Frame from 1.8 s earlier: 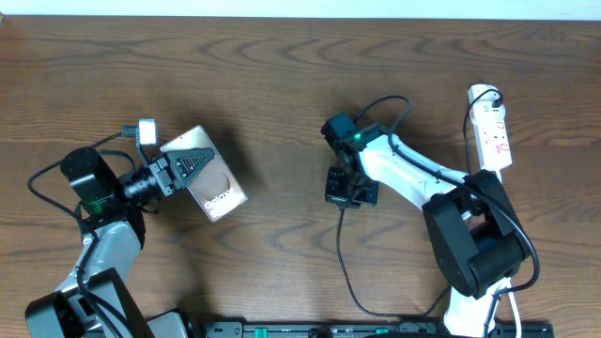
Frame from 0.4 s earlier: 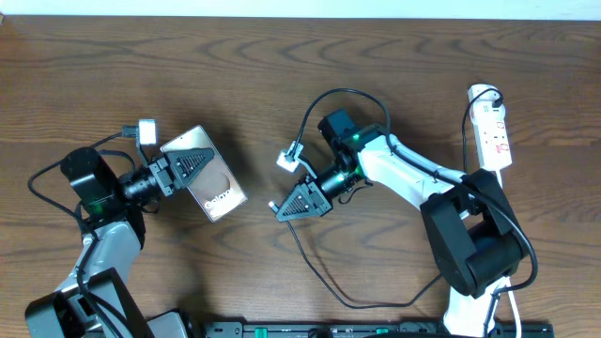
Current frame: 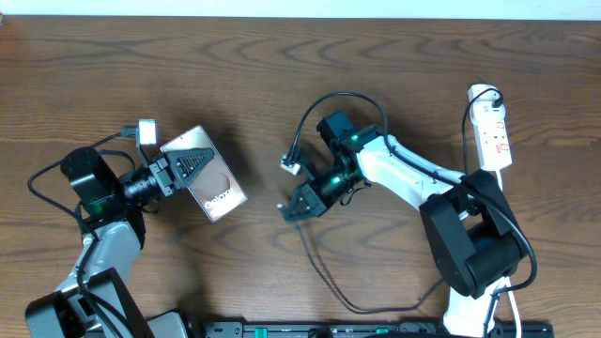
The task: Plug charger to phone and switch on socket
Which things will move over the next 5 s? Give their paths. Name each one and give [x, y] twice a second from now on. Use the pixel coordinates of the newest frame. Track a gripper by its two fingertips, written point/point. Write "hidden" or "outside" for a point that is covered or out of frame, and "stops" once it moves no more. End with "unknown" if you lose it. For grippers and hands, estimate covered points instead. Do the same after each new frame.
black charger cable: [436, 284] [443, 302] [443, 302] [434, 283] [425, 277] [420, 272] [418, 271] [417, 270] [415, 268] stops
robot's right gripper: [290, 218]/[290, 218] [337, 235]/[337, 235] [325, 238]/[325, 238] [273, 220]/[273, 220] [260, 231]/[260, 231] [251, 227]/[251, 227] [251, 230]/[251, 230] [248, 226]/[248, 226] [246, 222]/[246, 222] [241, 220]/[241, 220] [241, 220]/[241, 220]

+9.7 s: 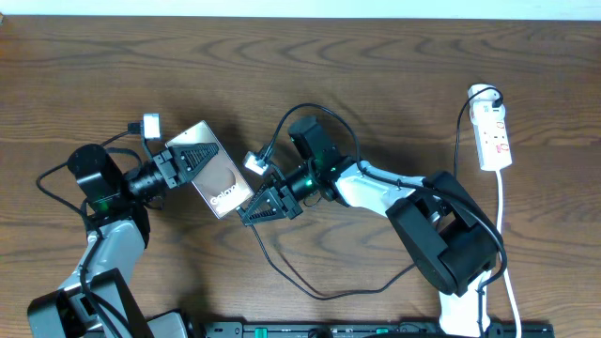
Galaxy smartphone: [210, 169] [210, 168] [209, 167] [208, 166] [211, 168] [217, 175] [202, 174] [180, 174] [176, 176] [172, 178] [182, 184]
black charger cable: [414, 265] [413, 264] [413, 264] [412, 264] [413, 264] [414, 265] [408, 263] [399, 259] [396, 258] [393, 258] [401, 261]
robot's left gripper: [216, 147]/[216, 147] [215, 147]/[215, 147] [214, 146]/[215, 146] [215, 145]/[216, 145] [215, 144]/[215, 144] [227, 154]/[227, 154] [211, 152]/[211, 152] [172, 152]/[172, 152] [168, 154]/[167, 154] [168, 154]/[168, 154] [178, 170]/[178, 169]
robot's right gripper: [243, 218]/[243, 218] [243, 218]/[243, 218] [240, 215]/[240, 215] [240, 214]/[240, 214] [240, 214]/[240, 213] [238, 213]/[236, 197] [240, 210]/[238, 195] [241, 209]/[239, 194] [250, 191]/[261, 186] [283, 189]/[311, 189] [316, 168]/[354, 162]

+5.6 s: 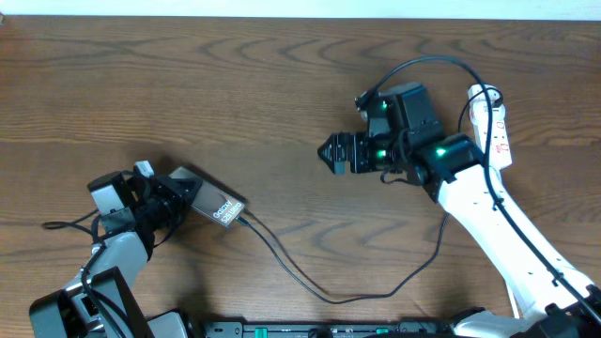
Galaxy smartphone: [206, 196] [203, 210] [203, 210] [203, 211] [206, 206] [212, 198] stops
robot's left gripper: [198, 182]/[198, 181] [191, 201]/[191, 199] [191, 201]/[191, 200] [190, 204]/[191, 197] [189, 207]/[191, 189] [189, 208]/[192, 187] [189, 209]/[194, 176] [188, 213]/[196, 181] [176, 192]/[191, 166] [179, 161]/[211, 144] [154, 156]/[201, 142]
robot's right gripper: [321, 148]/[360, 146] [318, 133]/[358, 134] [318, 135]/[358, 135] [319, 137]/[359, 137] [320, 137]/[360, 138] [320, 137]/[360, 138] [320, 138]/[361, 138] [325, 139]/[366, 141] [326, 140]/[367, 141] stops

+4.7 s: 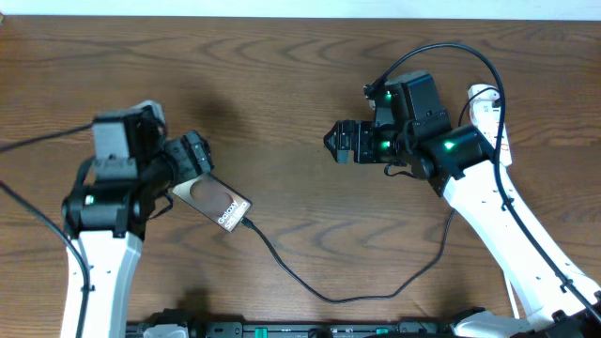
robot's left gripper: [163, 161]/[205, 144] [156, 150]/[203, 138] [189, 141]/[238, 139] [198, 143]/[247, 144] stops
robot's right gripper: [327, 140]/[369, 141] [340, 146]/[383, 148] [418, 122]/[459, 134] [474, 124]/[519, 142] [518, 120]/[572, 137] [487, 146]/[524, 162] [484, 138]/[518, 152] [487, 128]/[522, 141] [490, 118]/[521, 131] [487, 123]/[518, 132] [489, 116]/[521, 121]

